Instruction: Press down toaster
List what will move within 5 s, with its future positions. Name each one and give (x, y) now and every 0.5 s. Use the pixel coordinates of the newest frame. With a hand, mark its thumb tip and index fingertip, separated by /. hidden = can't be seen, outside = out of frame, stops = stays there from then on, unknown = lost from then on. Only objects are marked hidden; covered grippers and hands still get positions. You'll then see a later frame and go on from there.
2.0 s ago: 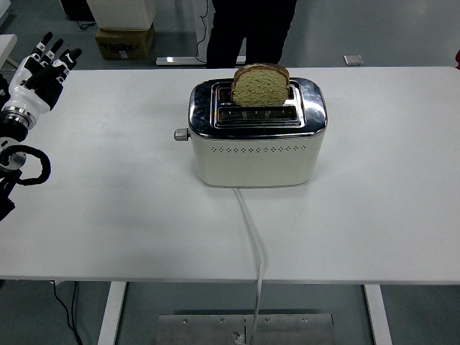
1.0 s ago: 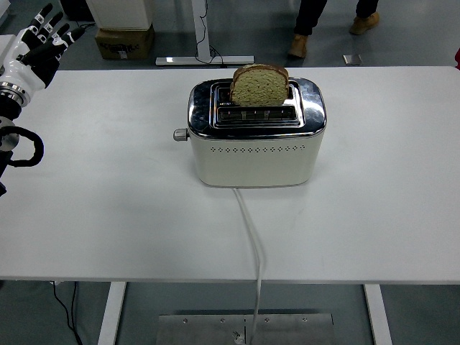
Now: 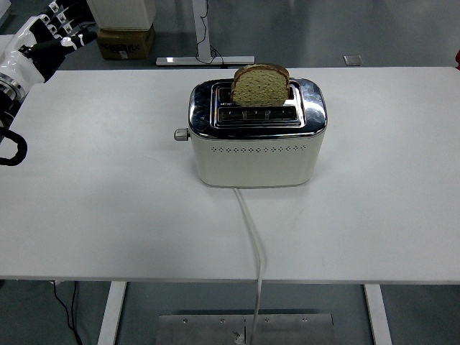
silver toaster lever: (181, 134) (181, 134) (181, 134) (181, 134) (181, 134) (181, 134) (181, 134) (181, 134) (181, 134) (182, 137) (184, 144)
slice of bread: (260, 91) (260, 91) (260, 91) (260, 91) (260, 91) (260, 91) (260, 91) (260, 91) (260, 91) (260, 93) (261, 101)
left robot hand: (96, 34)/(75, 0) (107, 102)/(97, 43) (113, 133)/(117, 71) (121, 160)/(140, 97) (125, 178)/(154, 116) (129, 183)/(161, 123) (132, 186)/(165, 127) (139, 189)/(172, 130) (144, 191)/(178, 132) (149, 194)/(182, 135) (152, 201)/(185, 142)

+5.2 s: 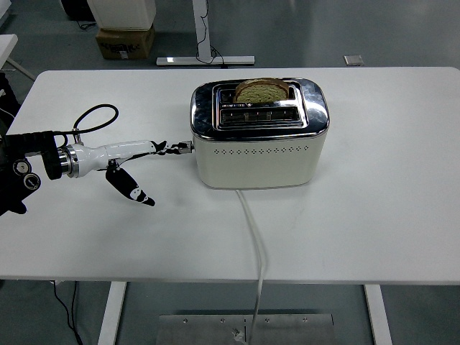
silver toaster lever: (185, 147) (185, 151) (186, 153) (184, 141) (183, 137) stops
slice of bread: (261, 104) (260, 108) (261, 109) (264, 98) (263, 92) stops
left robot hand: (154, 204)/(186, 145) (153, 208)/(185, 150) (152, 215)/(183, 157) (149, 221)/(180, 165) (141, 215)/(170, 159) (124, 196)/(144, 138) (107, 160)/(111, 104) (97, 121)/(85, 69) (101, 85)/(77, 44) (100, 58)/(70, 34) (99, 52)/(69, 36)

